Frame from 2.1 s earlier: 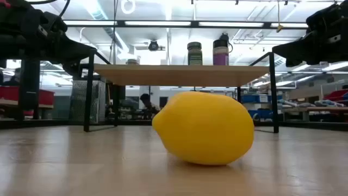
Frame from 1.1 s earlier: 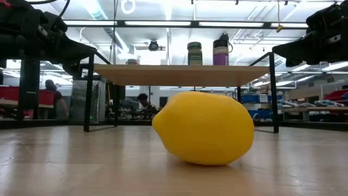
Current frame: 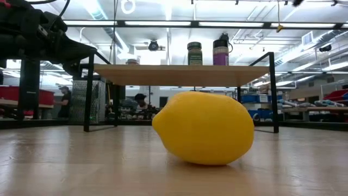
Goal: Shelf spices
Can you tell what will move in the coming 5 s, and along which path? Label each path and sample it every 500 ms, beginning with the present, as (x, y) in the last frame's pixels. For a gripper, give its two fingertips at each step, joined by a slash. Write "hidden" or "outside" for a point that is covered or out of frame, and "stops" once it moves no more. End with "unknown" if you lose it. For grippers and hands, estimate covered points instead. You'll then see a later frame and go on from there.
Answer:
purple-label spice jar: (221, 58) (221, 58) (221, 58) (221, 58) (221, 58) (221, 58) (223, 58) (221, 46) (212, 9) (182, 73) (178, 99)
robot's left gripper: (96, 52)/(96, 51) (96, 51)/(96, 51) (96, 51)/(96, 51) (96, 51)/(96, 51) (96, 51)/(96, 51) (96, 48)/(96, 48) (96, 48)/(96, 48) (96, 45)/(96, 45) (96, 42)/(96, 41) (96, 33)/(95, 32) (96, 34)/(95, 33)
robot's right gripper: outside outside outside (219, 20)/(220, 21) (217, 26)/(222, 32) (210, 45)/(218, 50) (214, 51)/(220, 54) (214, 36)/(218, 42) outside/(205, 5) (173, 47)/(174, 59) (170, 60)/(170, 72)

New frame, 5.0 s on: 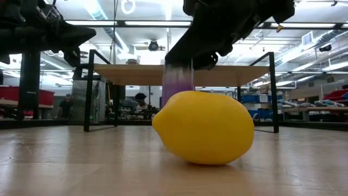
green oregano jar: (195, 59) (195, 59) (195, 59) (195, 59) (195, 59) (195, 59) (196, 59) (198, 58) (210, 58) (228, 57) (247, 56)
robot's left gripper: (96, 34)/(95, 33) (96, 34)/(96, 33) (94, 31)/(94, 31) (90, 19)/(90, 19) (90, 20)/(90, 19) (90, 20)/(90, 19) (90, 20)/(90, 19) (92, 27)/(91, 26) (92, 30)/(92, 29) stops
robot's right gripper: (170, 60)/(170, 72) (169, 30)/(169, 49) (179, 4)/(186, 13) (187, 26)/(196, 30) (188, 39)/(197, 44) (189, 43)/(197, 50) (188, 47)/(196, 53) (179, 57)/(188, 62) (185, 40)/(190, 43) outside (211, 51)/(213, 58)

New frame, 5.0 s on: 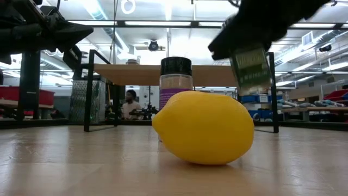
green oregano jar: (247, 56) (251, 95) (243, 102) stops
orange foil packet: hidden hidden hidden hidden hidden hidden hidden hidden hidden (128, 1) (121, 7)
robot's right gripper: (211, 51)/(213, 58) (216, 85)/(218, 92) (208, 69)/(213, 85) (204, 26)/(206, 48) outside/(197, 9) (158, 34)/(171, 41) (143, 68)/(157, 69) (147, 72)/(153, 73) (146, 53)/(146, 53) outside outside

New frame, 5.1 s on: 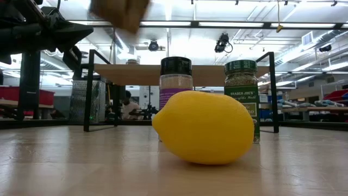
orange foil packet: (120, 8) (119, 143) stops
small glass spice jar: (133, 69) (133, 69) (133, 69) (133, 69) (133, 69) (133, 69) (133, 69) (135, 55) (138, 37) hidden (82, 20)
robot's left gripper: (93, 31)/(93, 30) (93, 30)/(93, 30) (91, 13)/(91, 13) outside (146, 28)/(150, 26) (138, 59)/(144, 61) (137, 75)/(143, 75) (136, 77)/(139, 76) (144, 53)/(146, 51) outside (112, 19)/(90, 2)

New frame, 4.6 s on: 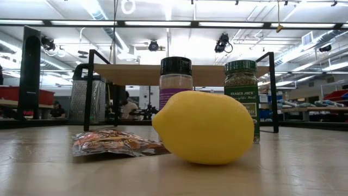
small glass spice jar: hidden (82, 20) hidden hidden hidden (68, 103) (65, 111) (82, 84) (118, 26) (132, 31) (132, 61)
robot's left gripper: outside (108, 34)/(86, 20) outside outside outside (109, 88)/(98, 85) (82, 127)/(73, 129) (98, 109)/(90, 108) (138, 16)/(134, 17) (139, 43)/(140, 45) (140, 73)/(140, 75)

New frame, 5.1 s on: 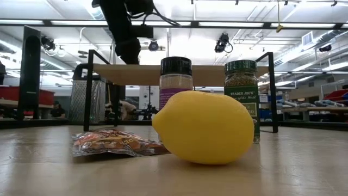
orange foil packet: (119, 143) (119, 143) (119, 143) (119, 143) (119, 143) (119, 143) (119, 143) (119, 143) (119, 143) (119, 133) (107, 84)
robot's left gripper: (138, 75)/(139, 77) (138, 73)/(138, 73) (133, 75)/(134, 76) (135, 75)/(137, 75) (136, 70)/(139, 71) (135, 18)/(132, 6) (116, 48)/(92, 34) (110, 106)/(76, 105) (118, 130)/(85, 136) (113, 135)/(95, 138) (97, 113)/(96, 113)

